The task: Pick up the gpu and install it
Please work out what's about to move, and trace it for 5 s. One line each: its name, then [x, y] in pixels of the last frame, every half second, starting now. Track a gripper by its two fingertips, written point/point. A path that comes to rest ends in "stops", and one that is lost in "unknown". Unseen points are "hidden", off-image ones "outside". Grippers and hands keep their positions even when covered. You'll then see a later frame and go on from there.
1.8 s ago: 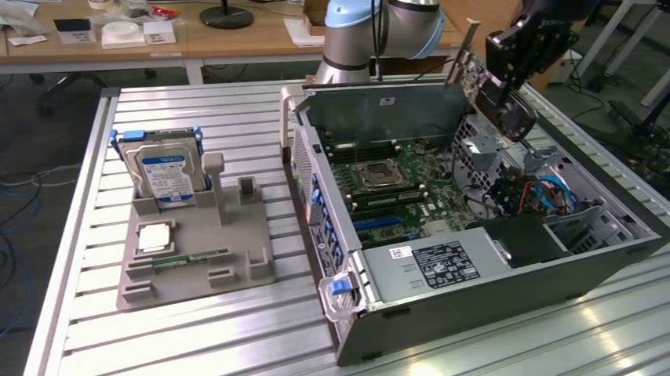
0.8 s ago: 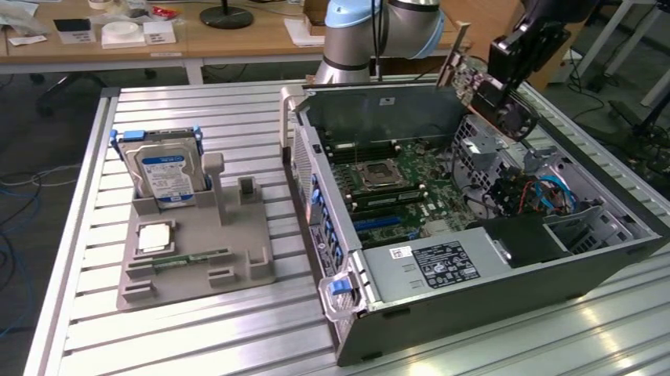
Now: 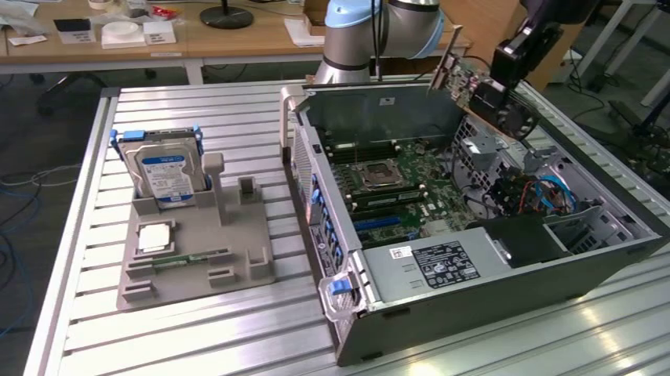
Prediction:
graphics card: [489, 98] [487, 98] [484, 98] [482, 98] [480, 99] [479, 100] [478, 102] [476, 103] stops

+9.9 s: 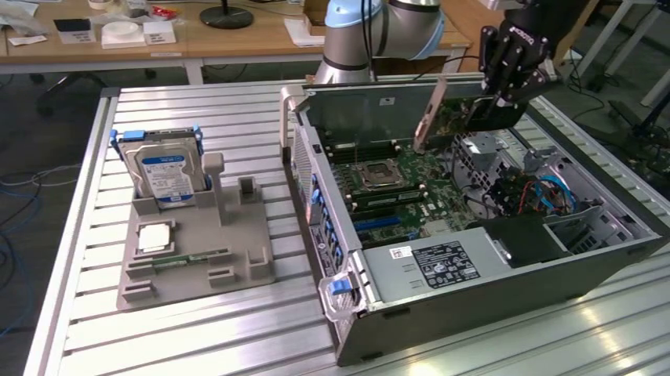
graphics card: [469, 115] [464, 118] [460, 121] [458, 123] [455, 125] [453, 127] [451, 128] [448, 132] [444, 136] [438, 140] [432, 145]
gripper: [484, 108]/[491, 115] [477, 111]/[483, 119] [473, 114]/[479, 122] [467, 117]/[473, 125] [465, 119]/[470, 127] [465, 120]/[470, 127] [463, 122]/[469, 130] [461, 126]/[466, 134] [459, 129]/[465, 137] [452, 133]/[457, 141] [446, 138]/[451, 146]

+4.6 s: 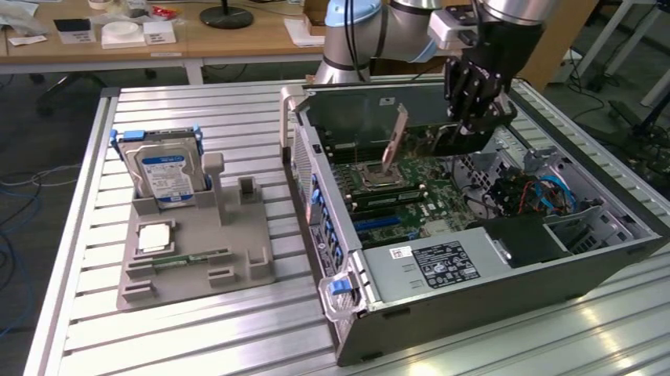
graphics card: [437, 141] [431, 146] [427, 150] [427, 151] [423, 155] [419, 160] [415, 165] [410, 170] [407, 174] [404, 176] [402, 178]
gripper: [451, 134]/[456, 142] [444, 139]/[450, 147] [440, 143]/[445, 151] [441, 144]/[446, 152] [436, 149]/[441, 157] [432, 153]/[437, 161] [429, 158]/[434, 166] [425, 163]/[430, 171] [420, 167]/[425, 175] [418, 168]/[422, 176] [413, 171]/[417, 179]

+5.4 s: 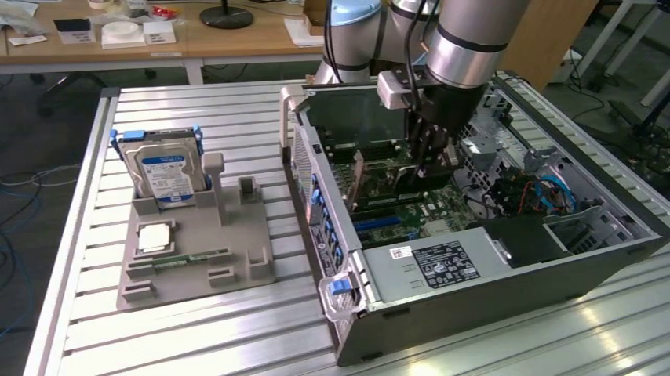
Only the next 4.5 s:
graphics card: [400, 181] [399, 184] [397, 188] [395, 191] [392, 193] [390, 195] [389, 197] [387, 199] stops
gripper: [411, 174]/[416, 182] [411, 177]/[415, 186] [409, 180]/[413, 189] [407, 183]/[411, 191] [405, 185]/[409, 194] [405, 188]/[409, 196] [401, 190]/[405, 198] [401, 190]/[405, 198] stops

